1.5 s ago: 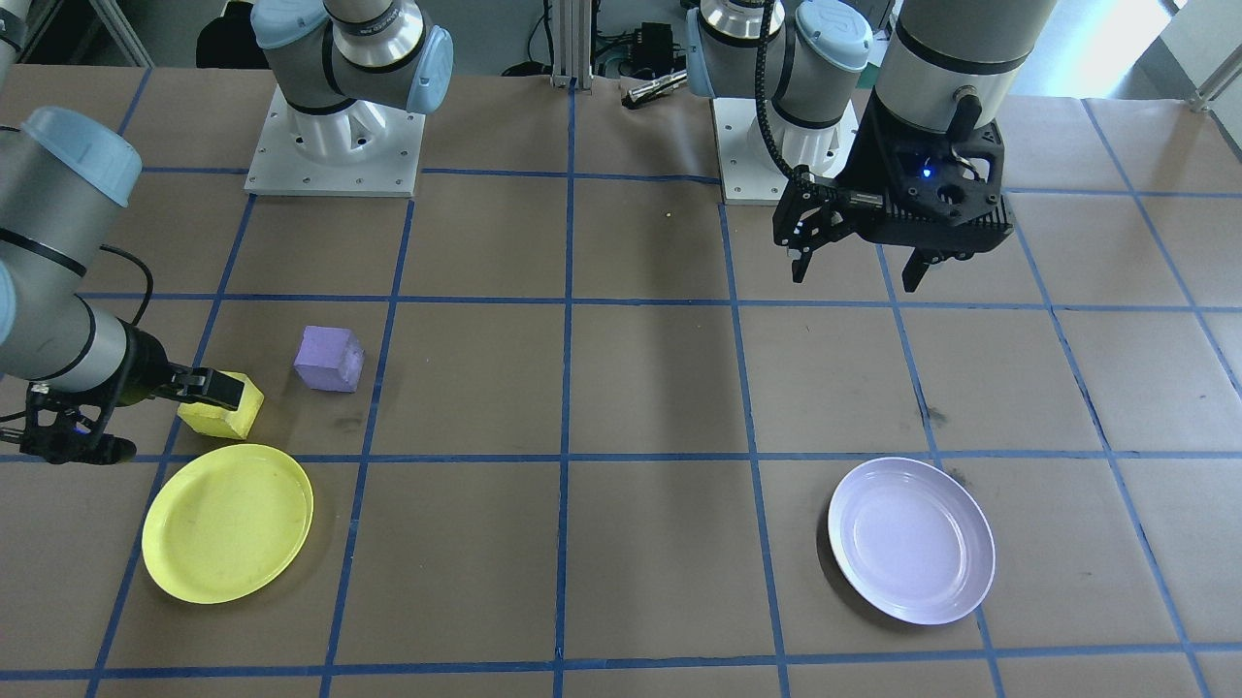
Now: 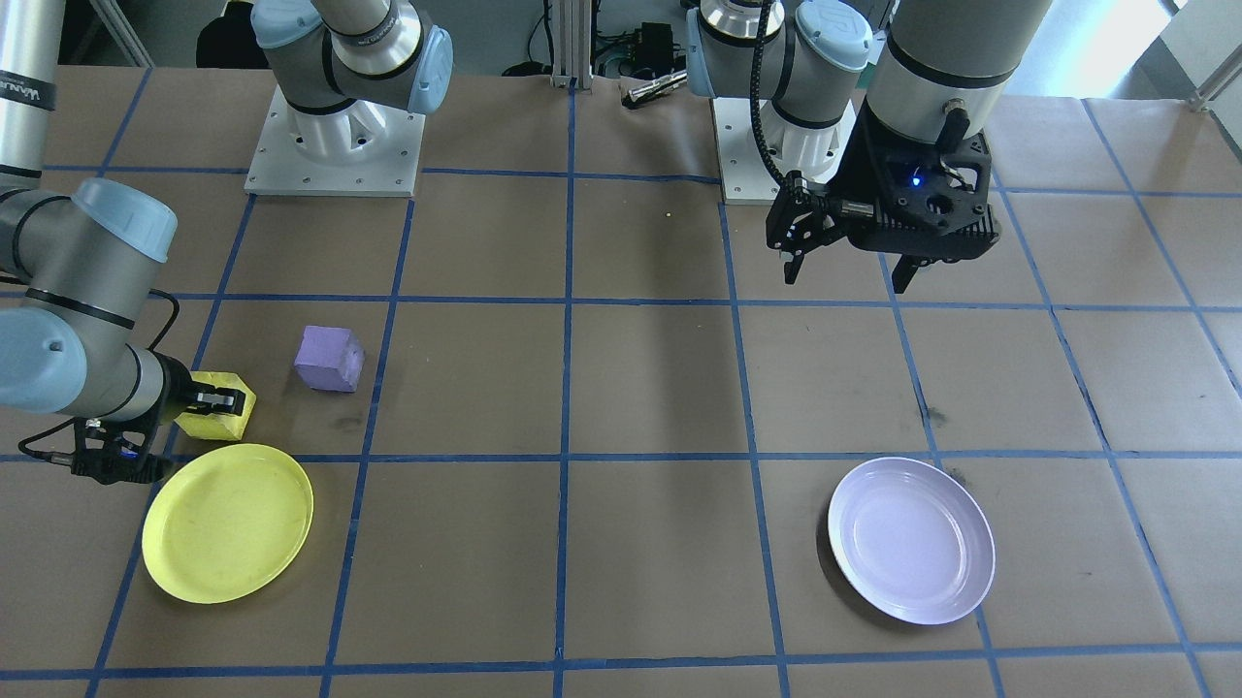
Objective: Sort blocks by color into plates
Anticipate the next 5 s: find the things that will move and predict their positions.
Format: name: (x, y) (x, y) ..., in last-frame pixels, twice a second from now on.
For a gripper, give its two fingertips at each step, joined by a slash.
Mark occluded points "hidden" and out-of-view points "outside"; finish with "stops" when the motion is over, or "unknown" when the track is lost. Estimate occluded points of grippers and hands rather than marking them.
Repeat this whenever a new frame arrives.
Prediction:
yellow foam block: (215, 405) (204, 450) (192, 495) (193, 520) (207, 529) (221, 537) stops
purple foam block: (328, 359) (328, 359) (328, 359) (328, 359) (328, 359) (328, 359) (329, 359) (331, 360) (338, 366) (348, 377) (368, 385)
robot's right gripper: (214, 406)/(214, 406) (190, 448)/(190, 448) (189, 510)/(189, 510) (245, 520)/(164, 517) (250, 504)/(165, 502) (287, 428)/(203, 428) (332, 370)/(259, 370) (351, 347)/(282, 345) (330, 337)/(330, 337) (338, 346)/(338, 346) (381, 354)/(381, 354)

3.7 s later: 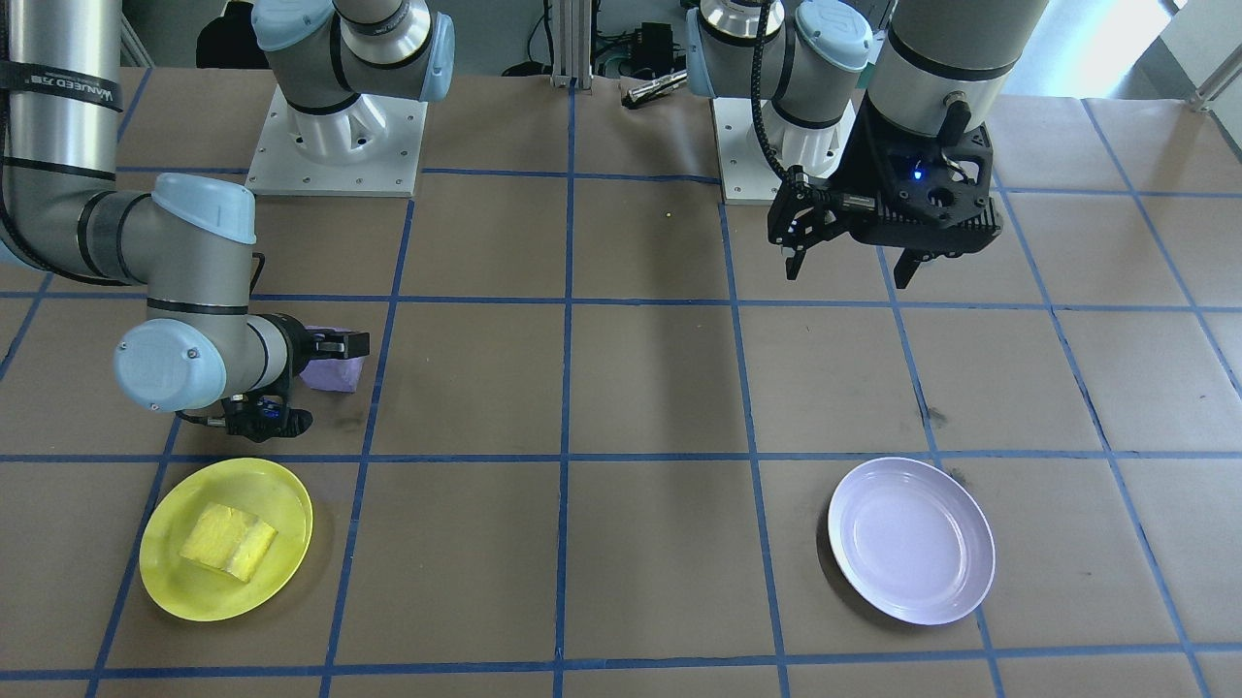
purple foam block: (332, 361) (342, 371) (352, 381) (416, 383) (530, 379) (639, 374) stops
robot's left gripper: (896, 280)/(795, 272) (896, 280)/(795, 272) (895, 282)/(794, 274) (899, 281)/(798, 273) (900, 281)/(799, 273) (900, 282)/(800, 274) (900, 283)/(800, 274) (898, 282)/(798, 274) (820, 289)/(725, 272) (698, 307)/(619, 276) (672, 351)/(610, 309)
robot's right gripper: (346, 339)/(307, 338) (336, 338)/(336, 338) (336, 350)/(336, 350) (448, 345)/(448, 345) (584, 340)/(581, 339) (665, 347)/(626, 337) (682, 352)/(617, 335) (671, 353)/(602, 334) (534, 350)/(455, 343) (389, 335)/(297, 340) (361, 323)/(263, 331)

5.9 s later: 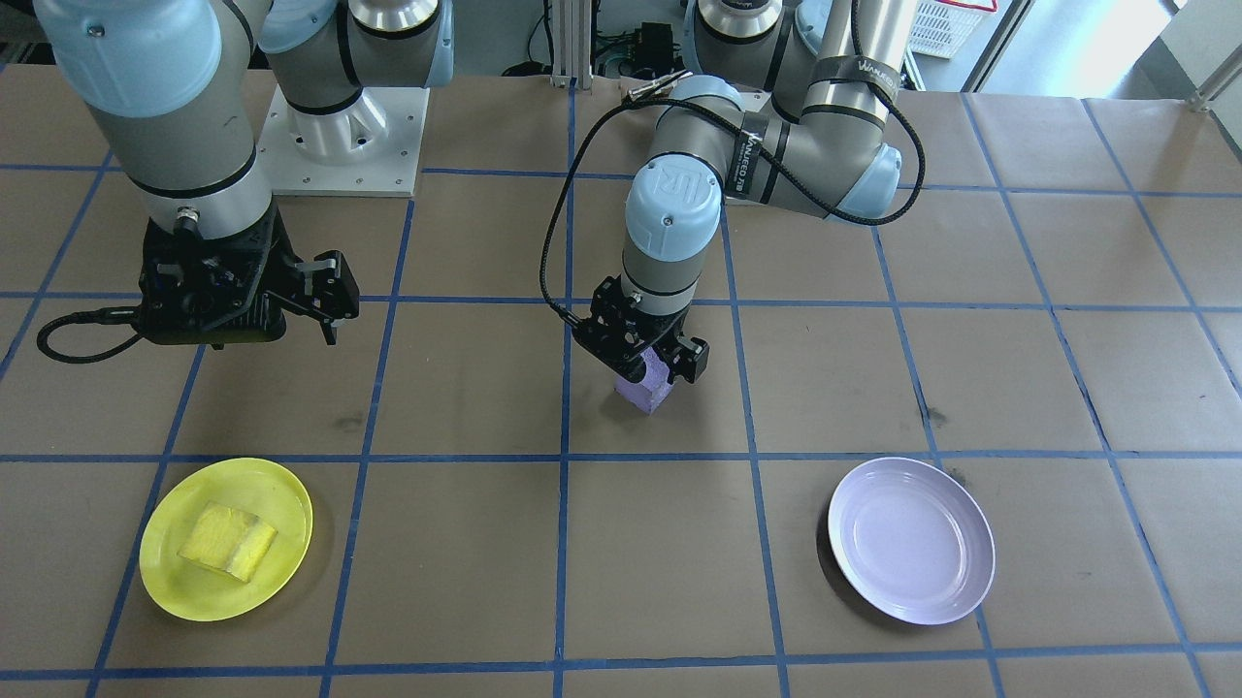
purple foam block: (646, 376) (644, 376) (642, 376) (670, 382) (776, 401) (859, 425) (882, 461) (906, 497) (921, 518) stops
robot's left gripper: (670, 377)/(615, 338) (668, 382)/(615, 343) (643, 369)/(638, 366) (647, 368)/(647, 367) (751, 370)/(751, 370) (891, 419)/(891, 419) (928, 486)/(928, 486) (938, 513)/(926, 511) (967, 520)/(893, 510) (986, 498)/(907, 488) (979, 409)/(887, 398)

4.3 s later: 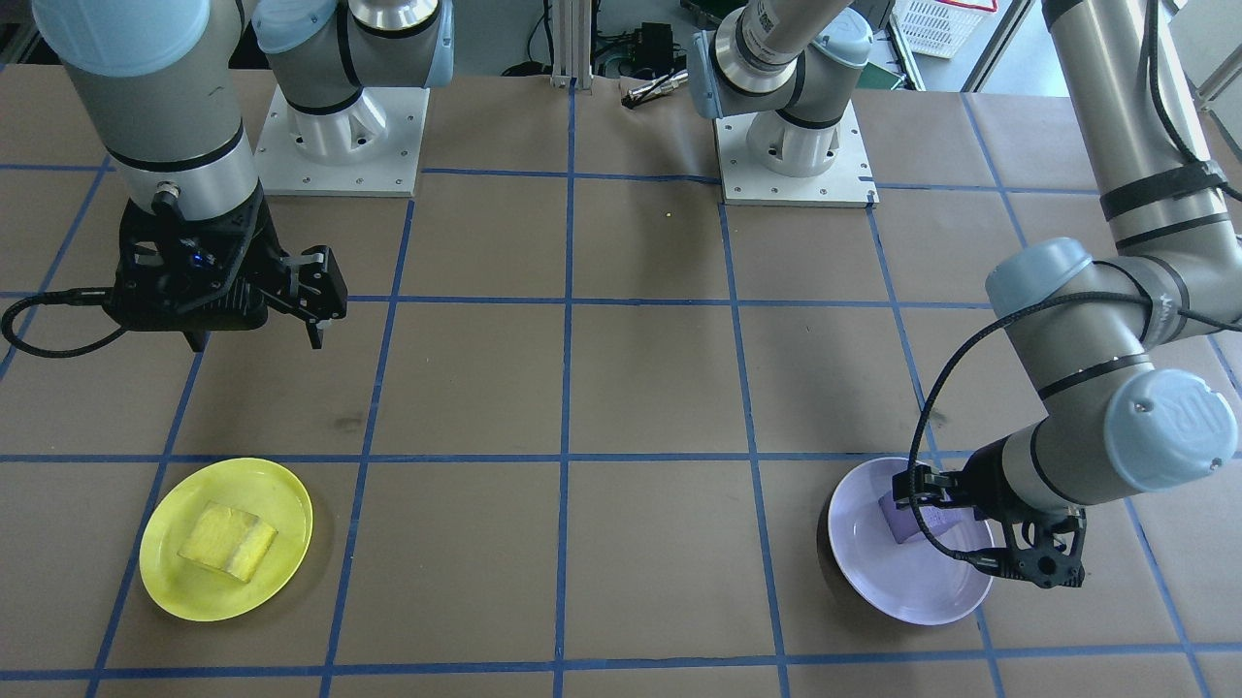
robot's left gripper: (976, 514)/(900, 504) (996, 449)/(910, 437) (886, 314)/(785, 299) (857, 250)/(751, 233) (872, 285)/(768, 272) (877, 292)/(774, 281) (878, 292)/(775, 281) (896, 292)/(792, 283) stops
robot's right gripper: (315, 340)/(206, 342) (320, 346)/(212, 348) (317, 343)/(209, 345) (311, 343)/(200, 345) (315, 381)/(204, 384) (320, 406)/(212, 411) (313, 403)/(202, 406) (306, 399)/(194, 402) (299, 390)/(185, 392) (295, 380)/(178, 381) (287, 368)/(168, 368)

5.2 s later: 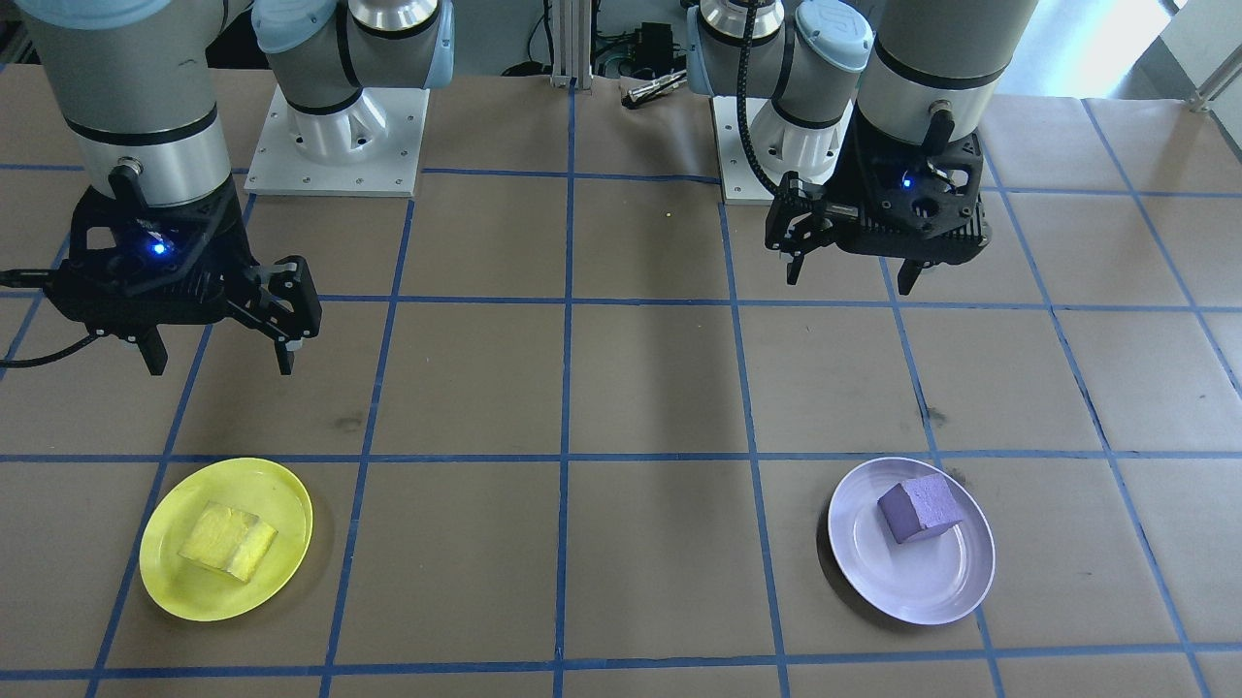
robot's right gripper: (285, 367)/(167, 366) (285, 366)/(167, 365) (286, 370)/(169, 370) (285, 369)/(167, 369) (283, 372)/(166, 371) (283, 366)/(164, 373) (279, 337)/(156, 344) (329, 327)/(216, 339) (341, 326)/(231, 339) stops

